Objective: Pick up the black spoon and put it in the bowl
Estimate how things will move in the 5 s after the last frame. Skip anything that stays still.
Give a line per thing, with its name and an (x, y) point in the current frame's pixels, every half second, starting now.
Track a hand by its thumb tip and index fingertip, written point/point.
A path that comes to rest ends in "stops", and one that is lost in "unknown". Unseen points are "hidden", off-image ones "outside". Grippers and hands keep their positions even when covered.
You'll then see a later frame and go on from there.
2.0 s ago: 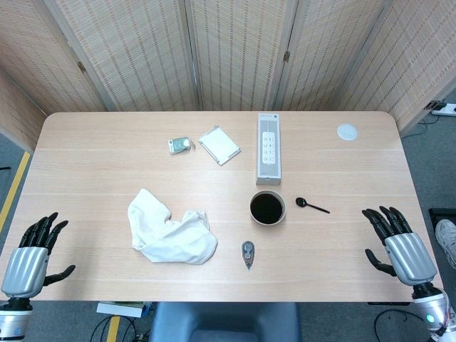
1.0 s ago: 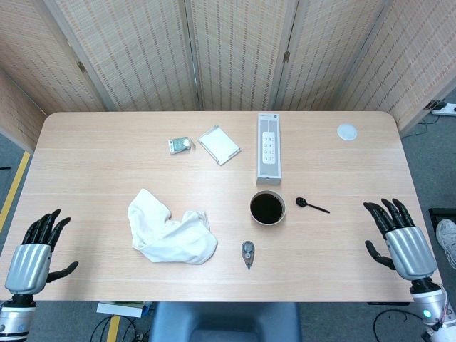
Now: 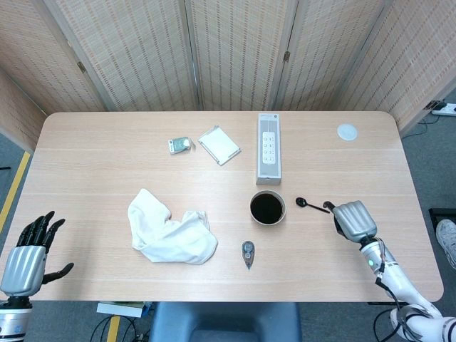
black spoon: (310, 205) (310, 205) (309, 204) (304, 203) (297, 218) (300, 222) (300, 222) (300, 222) (302, 221) (308, 220) (311, 219)
left robot hand: (73, 264)/(64, 220) (70, 265)/(61, 221) (69, 266)/(59, 222) (68, 267)/(59, 223) (69, 267)/(60, 223) (68, 267)/(59, 224) (67, 269)/(57, 225) stops
right robot hand: (335, 219)/(324, 206) (320, 213)/(310, 200) (309, 210)/(300, 198) (306, 214)/(297, 204) (318, 222)/(309, 215) (321, 225)/(310, 217) (319, 225)/(309, 217) (317, 224)/(309, 217) (320, 223)/(312, 216) (327, 222)/(320, 212) (330, 221)/(321, 209)

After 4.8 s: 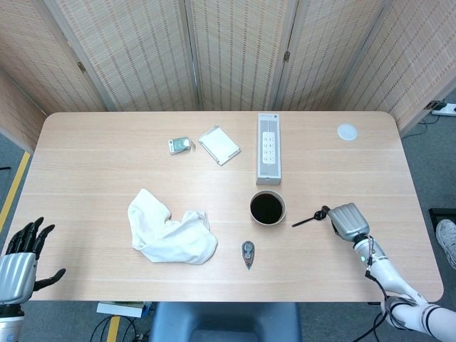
right robot hand: (331, 221)/(323, 209) (329, 220)/(318, 207) (324, 224)/(313, 205) (316, 237)/(312, 209) (315, 232)/(307, 214) (308, 228)/(302, 214) (304, 225)/(299, 214) (303, 224)/(298, 216) (302, 223)/(297, 216) (302, 222)/(297, 216) (307, 220)/(303, 214)

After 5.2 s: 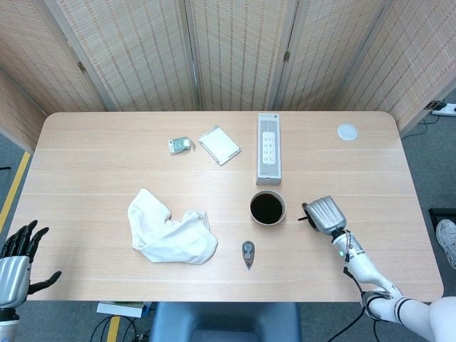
black spoon: (315, 215) (310, 209) (281, 207) (260, 206) (259, 207) (265, 208) (259, 209) (267, 208) (263, 205) (264, 207) (267, 206)
right robot hand: (309, 219)/(306, 213) (303, 212)/(302, 208) (274, 207)/(272, 203) (253, 204)/(251, 199) (252, 205)/(251, 200) (257, 206)/(256, 201) (252, 208)/(250, 203) (259, 207)/(257, 202) (256, 204)/(254, 199) (257, 206)/(255, 201) (260, 204)/(258, 199)

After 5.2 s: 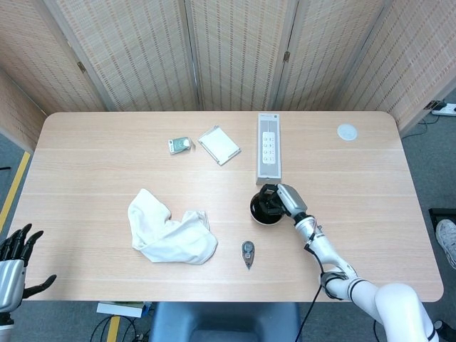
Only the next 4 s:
black spoon: (268, 203) (257, 209) (261, 207) (265, 205) (259, 207) (270, 205) (265, 206) stops
right robot hand: (261, 202)/(259, 197) (250, 207)/(248, 202) (254, 206)/(252, 201) (258, 204)/(256, 199) (252, 207)/(250, 202) (262, 205)/(260, 200) (259, 208)/(257, 201) (263, 212)/(260, 198) (269, 212)/(266, 188)

